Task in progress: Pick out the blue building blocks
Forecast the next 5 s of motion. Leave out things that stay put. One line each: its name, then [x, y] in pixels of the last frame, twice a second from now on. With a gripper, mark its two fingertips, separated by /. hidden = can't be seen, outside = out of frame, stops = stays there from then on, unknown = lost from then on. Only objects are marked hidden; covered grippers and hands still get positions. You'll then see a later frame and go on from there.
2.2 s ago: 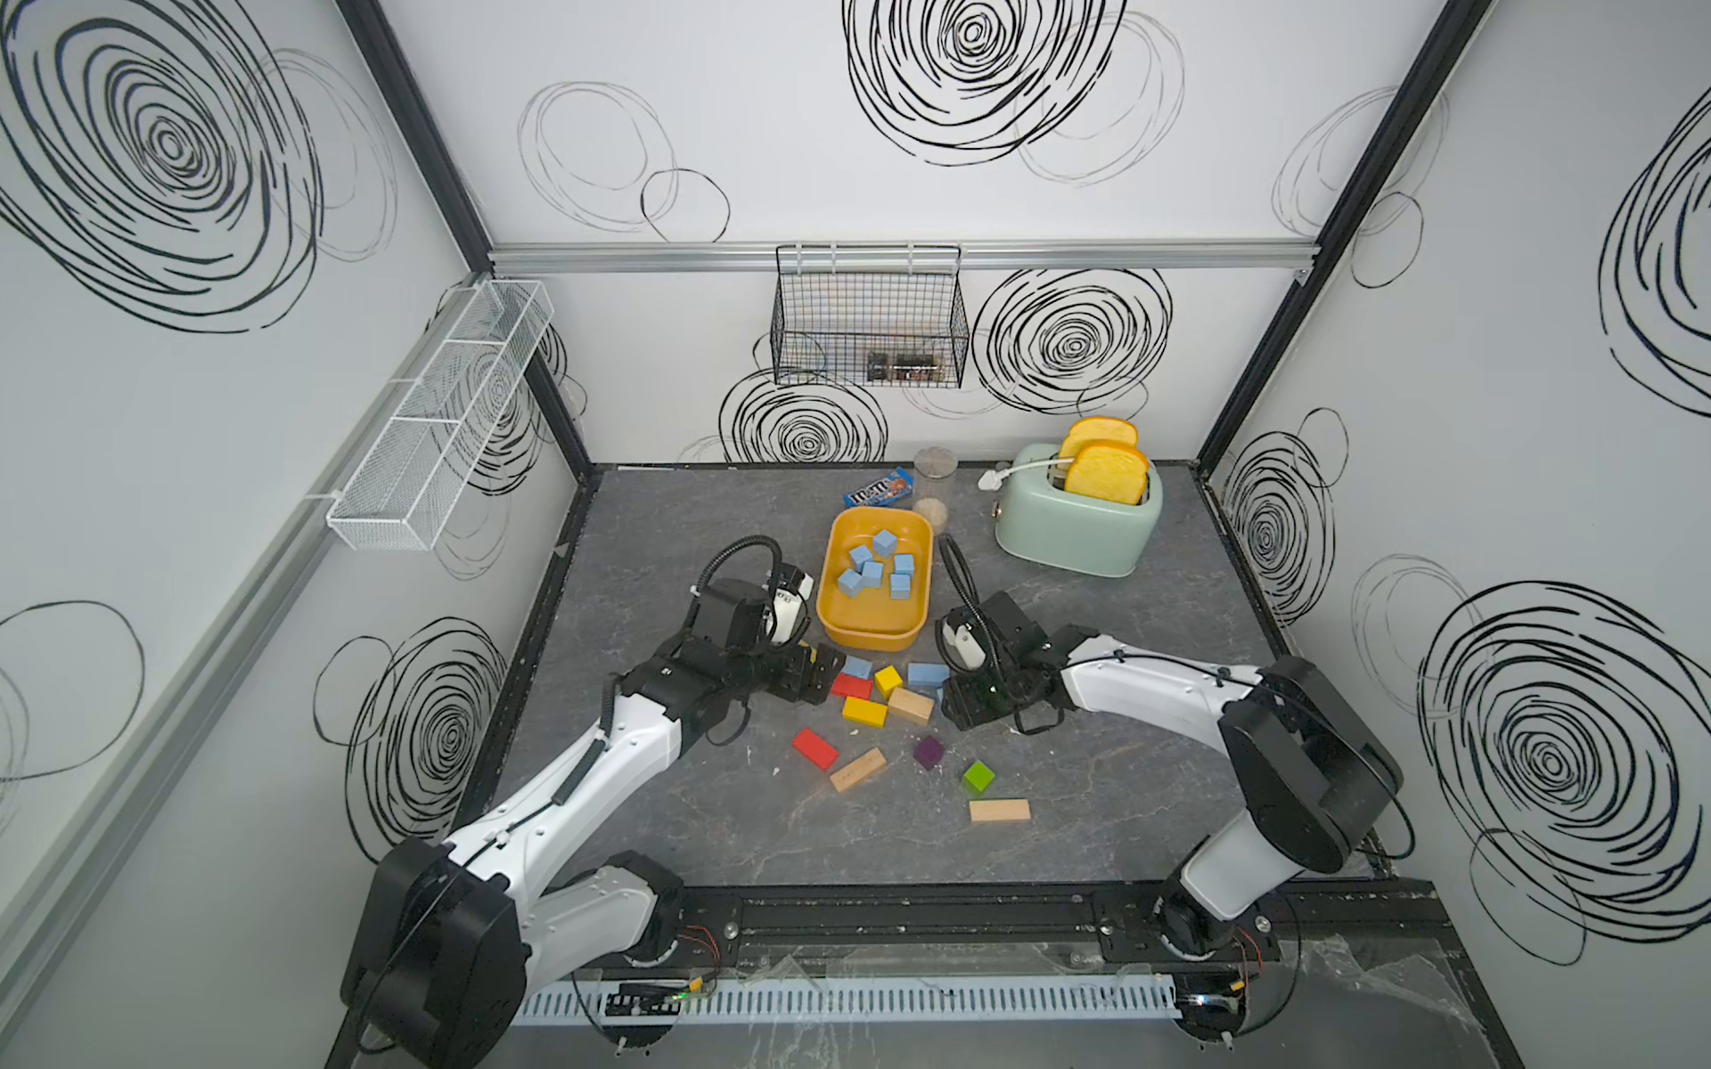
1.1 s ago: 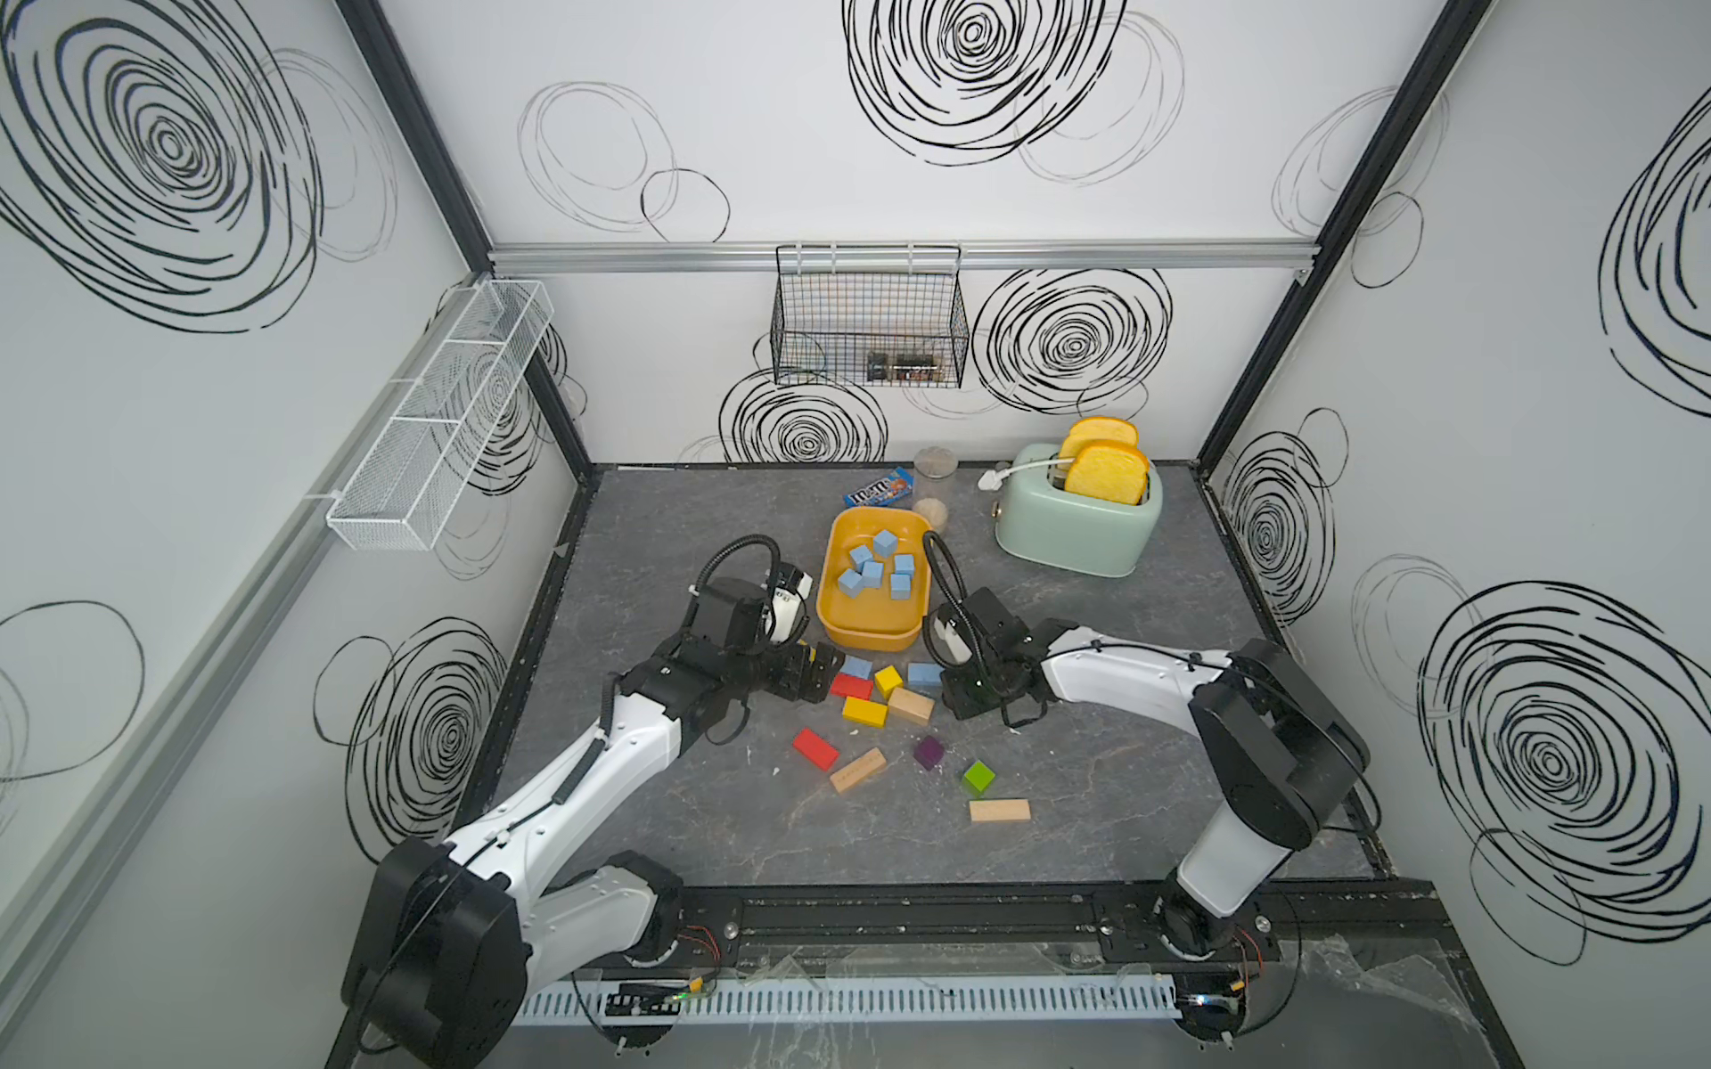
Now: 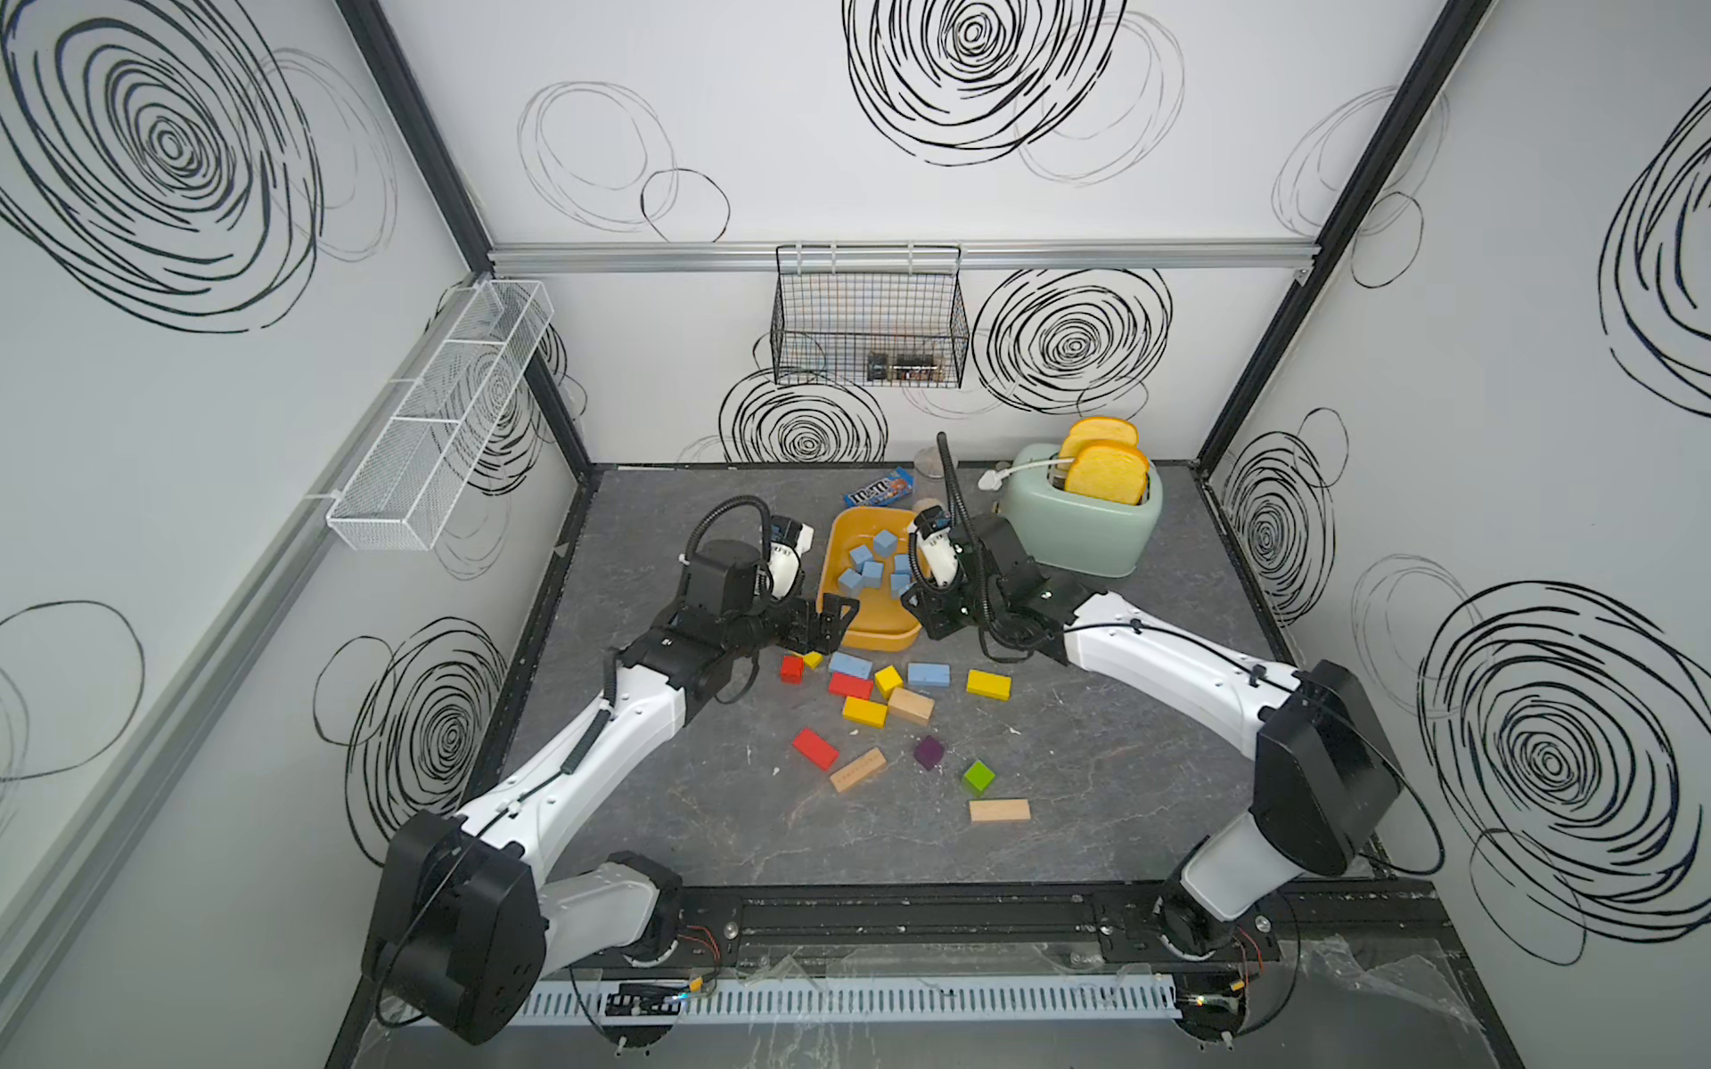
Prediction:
left gripper: [858, 604]/[837, 644] [852, 601]/[831, 644] [843, 599]/[824, 642] [825, 591]/[810, 636] [818, 588]/[803, 633] [832, 600]/[813, 646] [846, 649]/[820, 693] [855, 711]/[823, 755] [857, 743]/[820, 784] stops
right gripper: [904, 599]/[914, 620] [881, 578]/[892, 599] [866, 587]/[876, 606] [865, 586]/[876, 605] [861, 582]/[875, 608] [871, 553]/[888, 586] [896, 576]/[913, 611] [924, 631]/[940, 666] [923, 658]/[939, 693] [908, 662]/[923, 695] [904, 657]/[916, 689]

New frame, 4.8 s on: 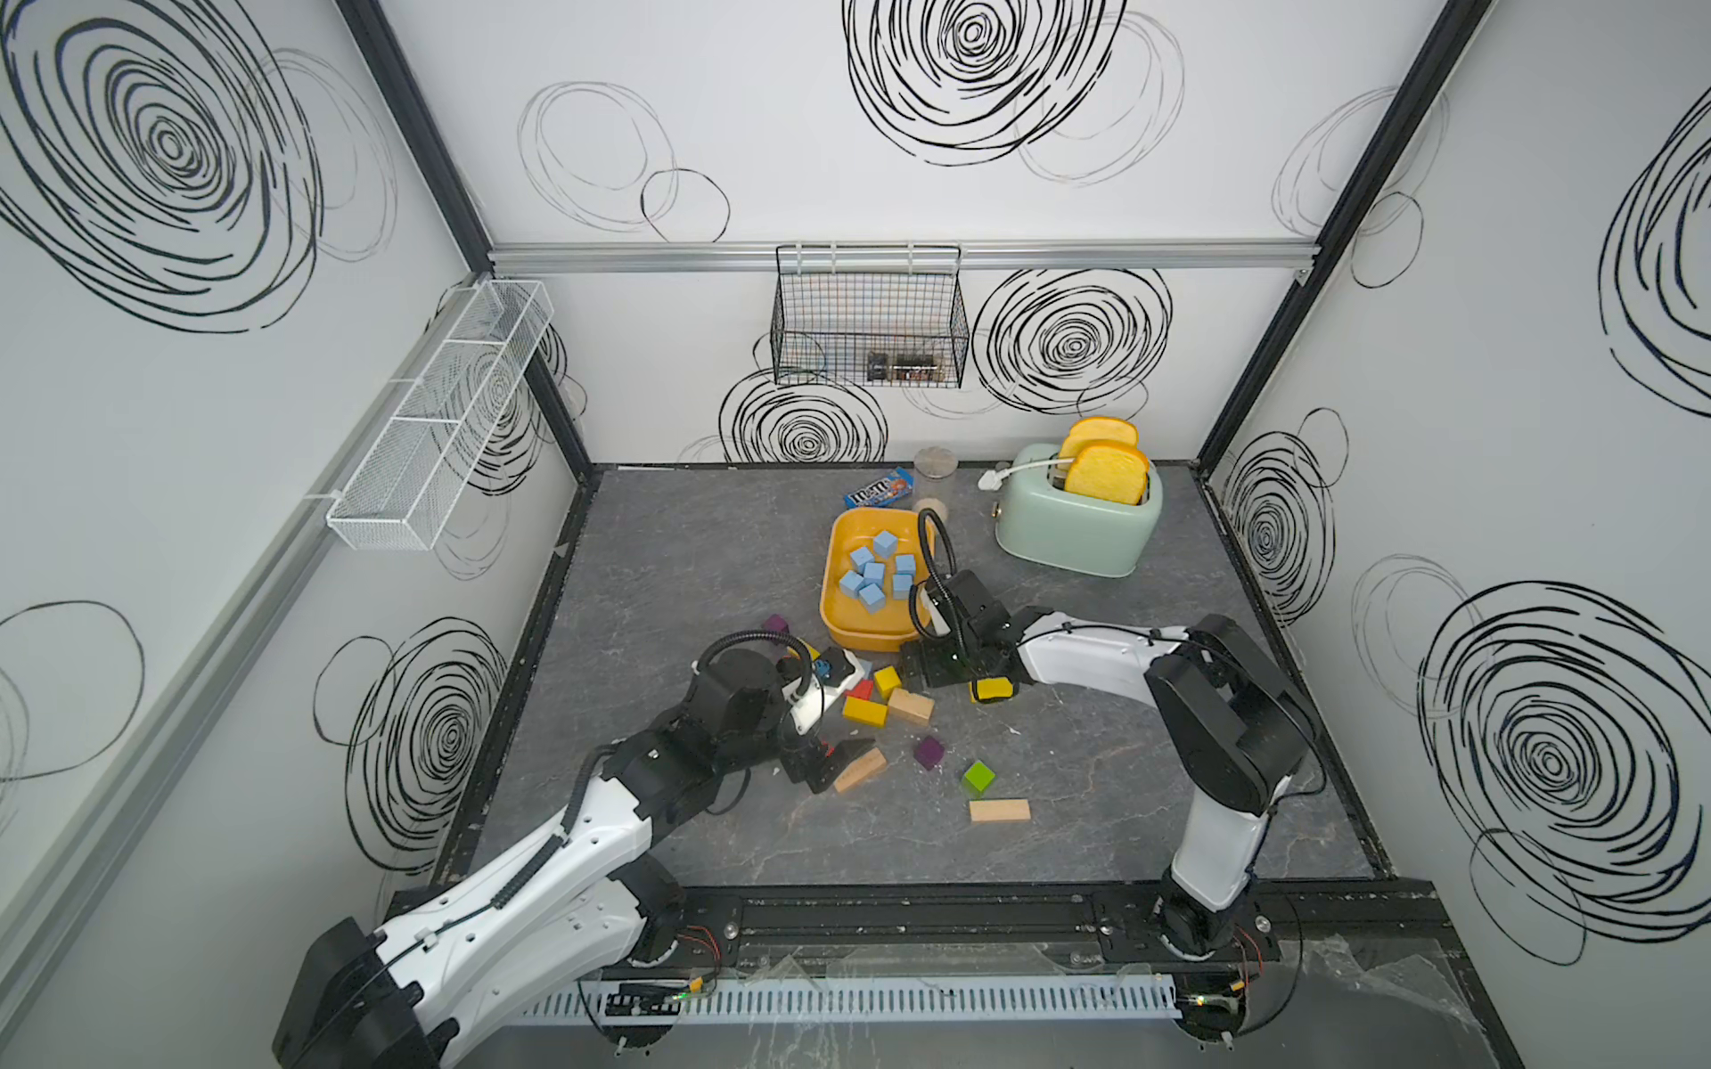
left gripper: [855, 751]/[818, 788] [855, 751]/[818, 788] [855, 751]/[818, 788] [855, 751]/[818, 788] [855, 751]/[818, 788] [855, 751]/[818, 788] [855, 751]/[818, 788] [854, 748]/[818, 785] [852, 720]/[817, 759] [847, 683]/[813, 724] [834, 647]/[805, 692]
right gripper: [901, 657]/[914, 690] [907, 657]/[919, 688] [911, 657]/[922, 687] [909, 656]/[919, 685] [906, 655]/[917, 684] [912, 657]/[922, 685] [922, 661]/[932, 688] [927, 663]/[937, 690] [919, 636]/[931, 664] [902, 602]/[916, 631] [877, 584]/[891, 613]

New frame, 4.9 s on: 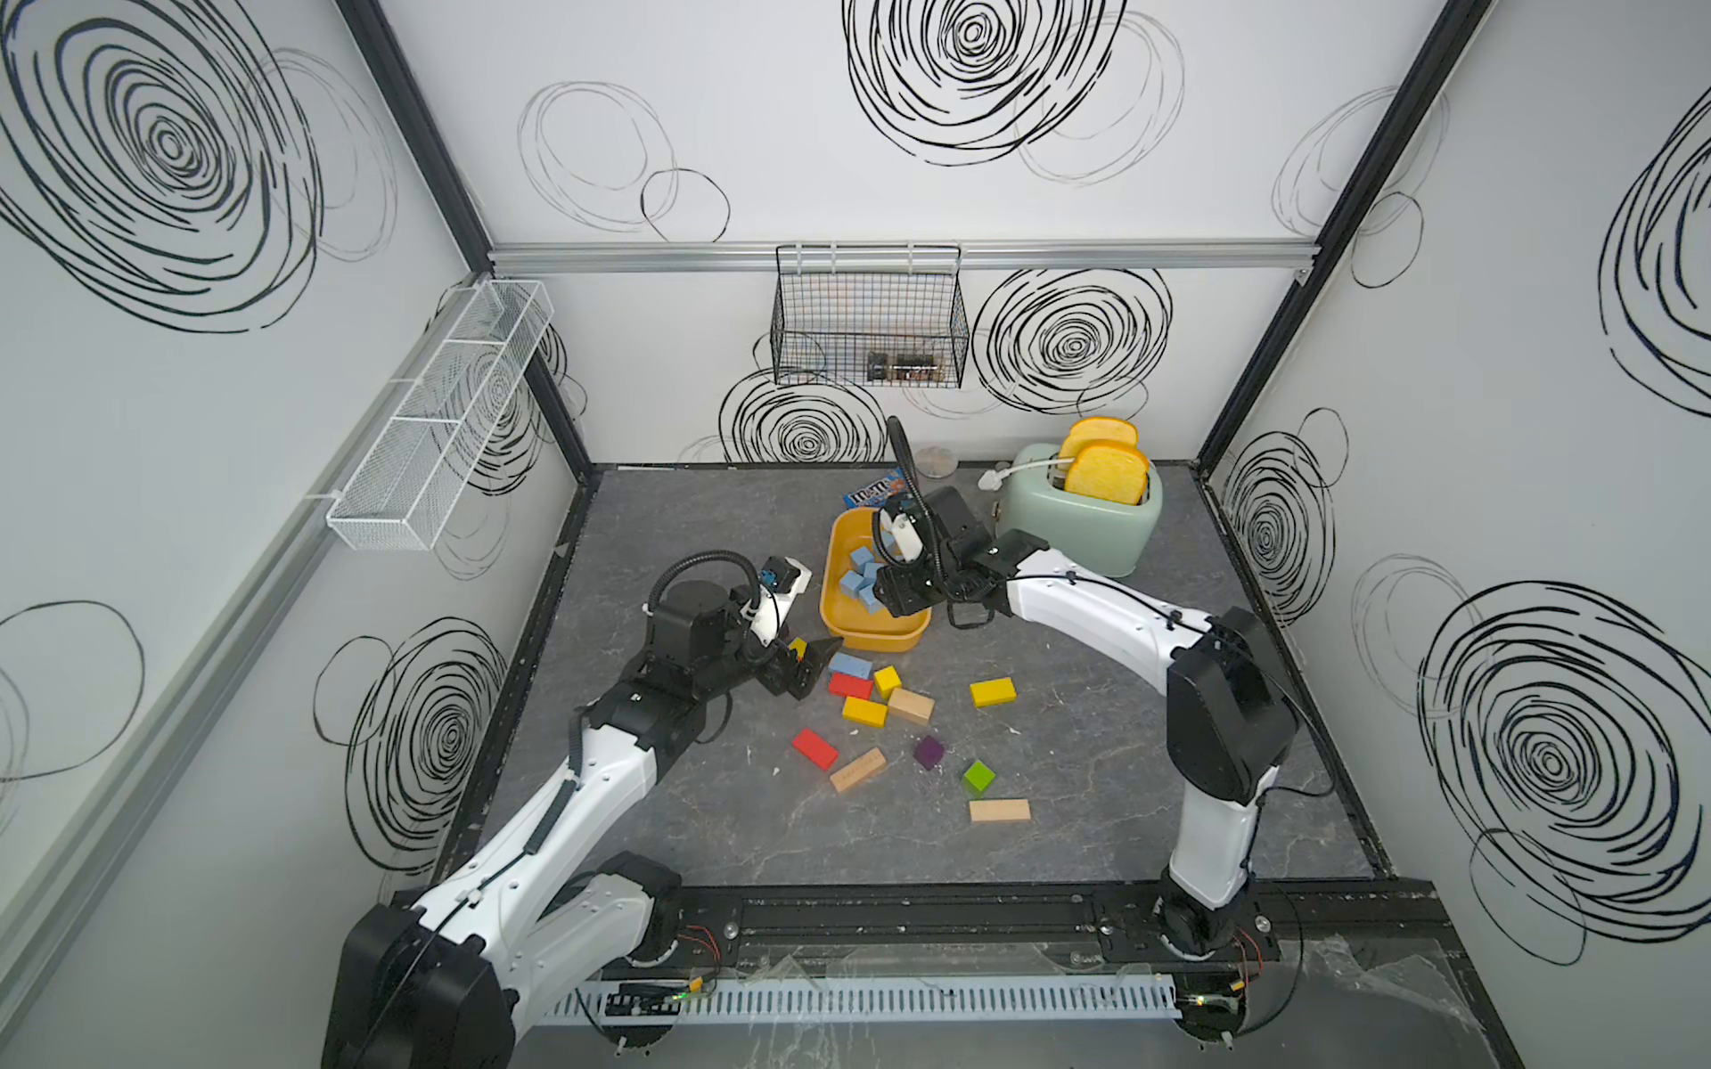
right gripper: [877, 583]/[890, 612] [880, 588]/[893, 615] [873, 584]/[886, 611] [866, 580]/[880, 607] [870, 590]/[884, 617] [866, 601]/[882, 628] [866, 599]/[882, 625] [866, 596]/[882, 623] [858, 580]/[879, 618] [873, 564]/[892, 603] [932, 589]/[958, 626]

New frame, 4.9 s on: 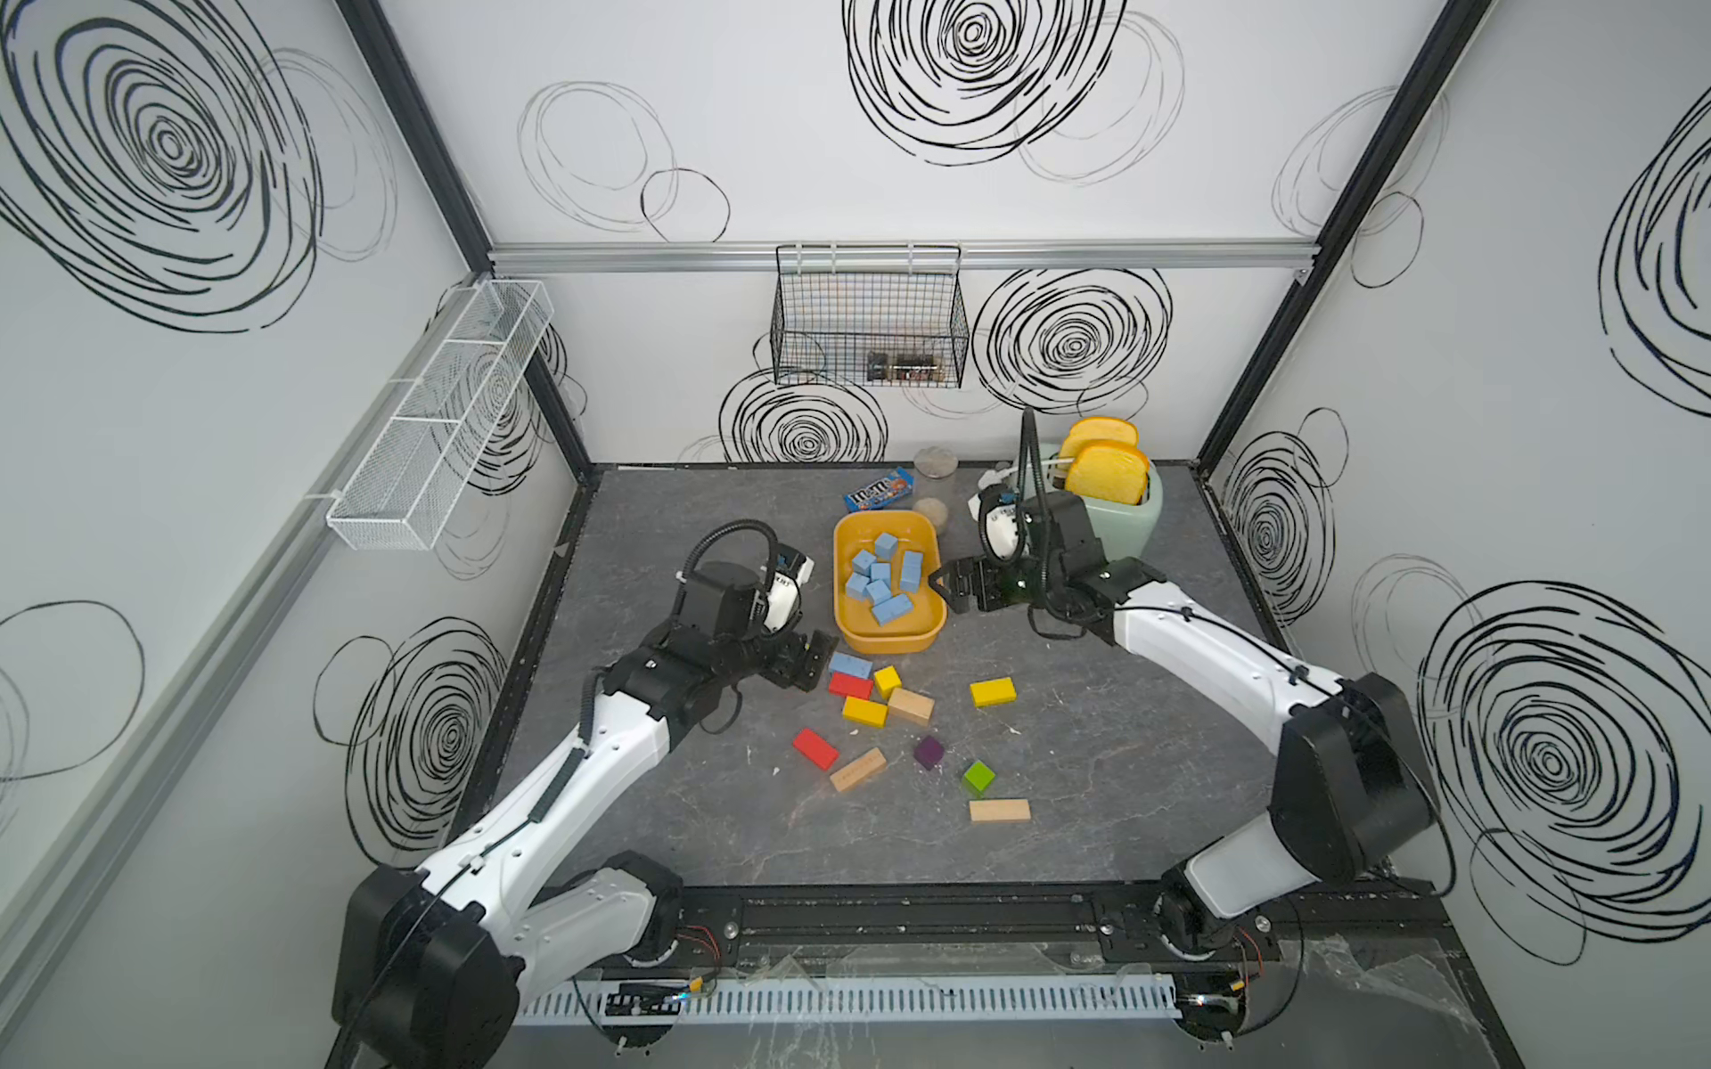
left gripper: [834, 641]/[813, 687] [866, 673]/[845, 719] [877, 673]/[855, 719] [884, 667]/[867, 708] [885, 663]/[869, 703] [885, 657]/[869, 692] [885, 655]/[869, 690] stops
right gripper: [930, 575]/[954, 612] [938, 647]/[973, 684] [941, 698]/[981, 735] stops

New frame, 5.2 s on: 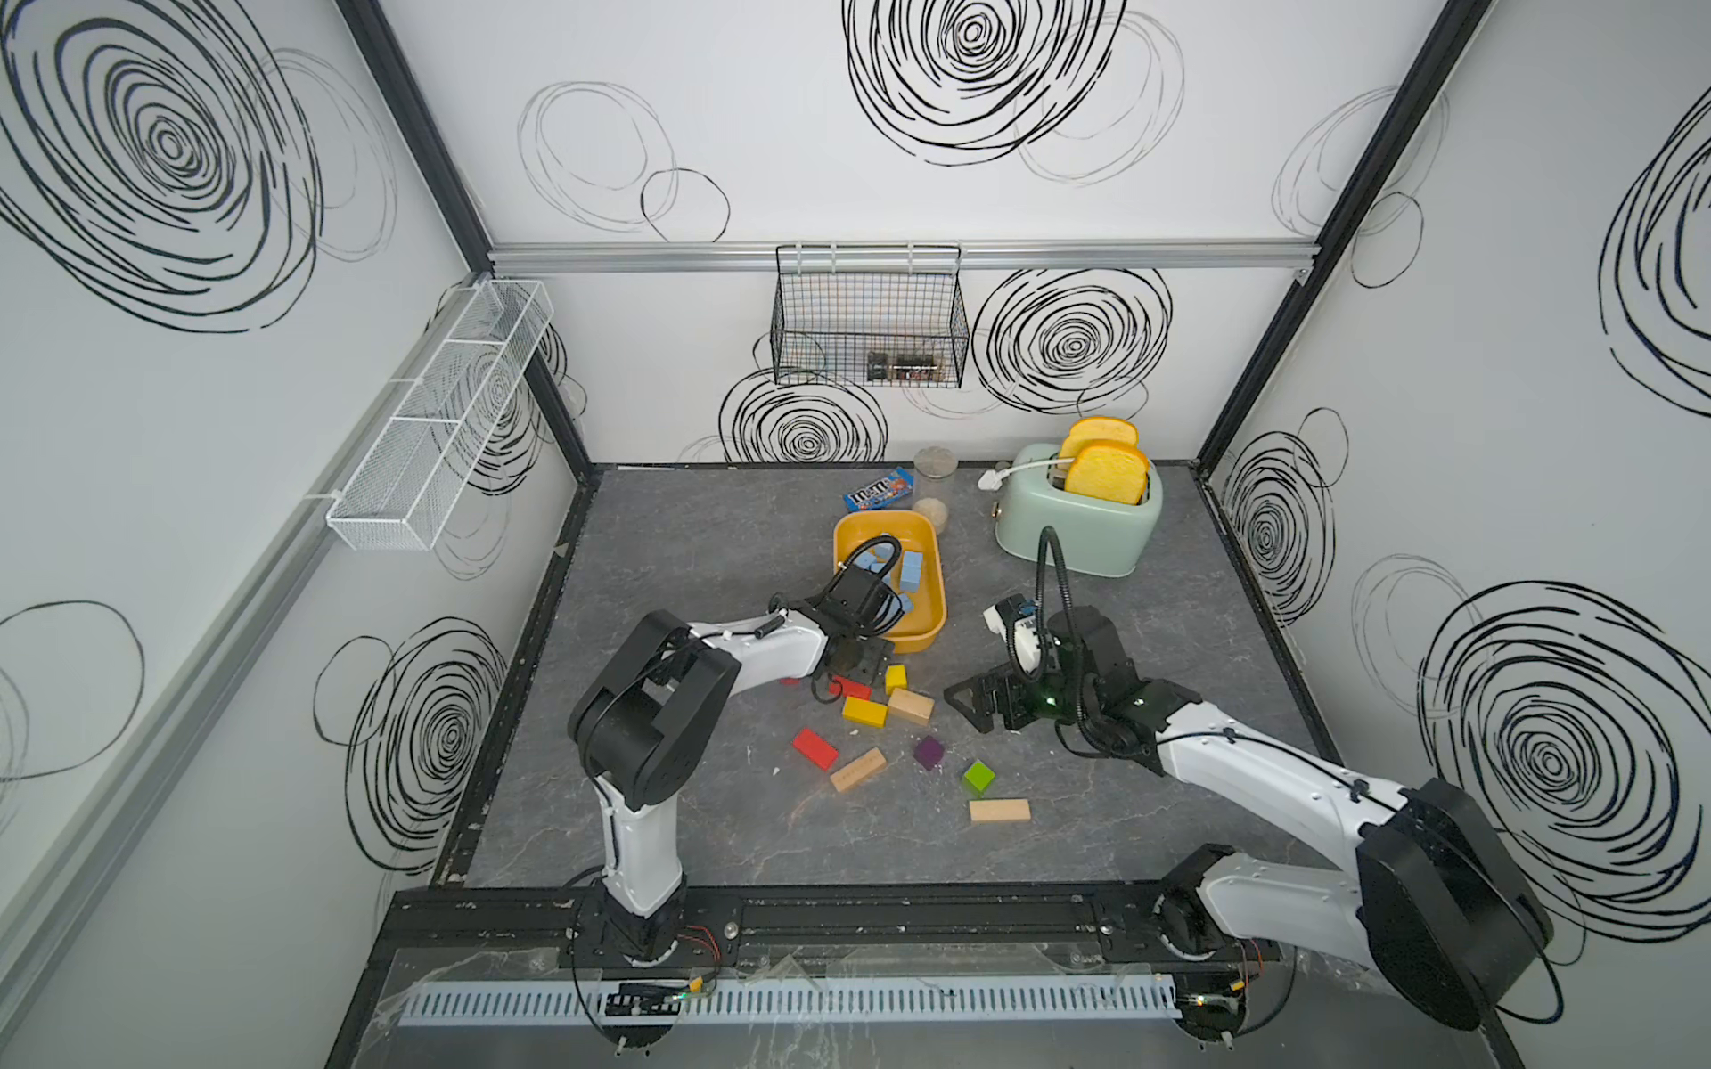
left gripper: [896, 647]/[880, 681] [889, 648]/[875, 683] [883, 652]/[871, 687] stops

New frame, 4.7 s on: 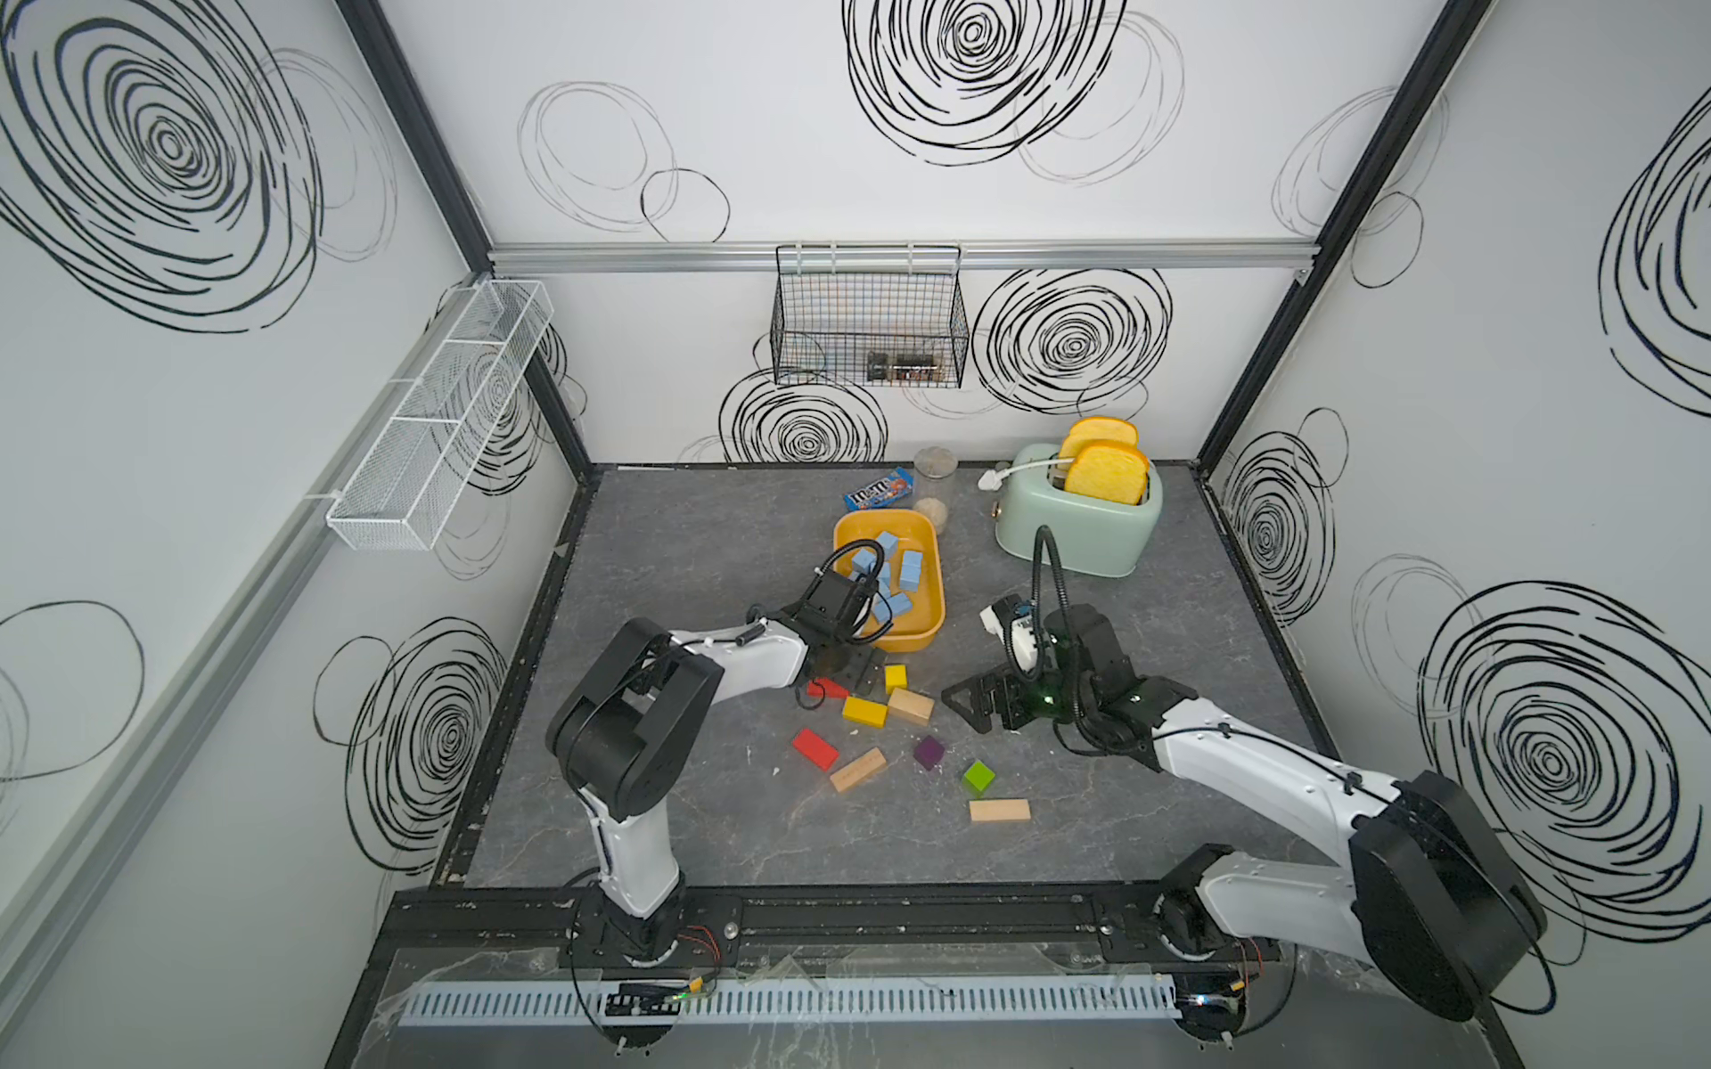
left gripper: [877, 652]/[858, 681] [871, 648]/[852, 680] [869, 643]/[852, 677] [867, 639]/[853, 674] [866, 639]/[853, 673] [855, 641]/[845, 676] [853, 632]/[842, 669] [842, 636]/[831, 671] [829, 628]/[820, 667] [827, 632]/[819, 670] [840, 601]/[830, 641]

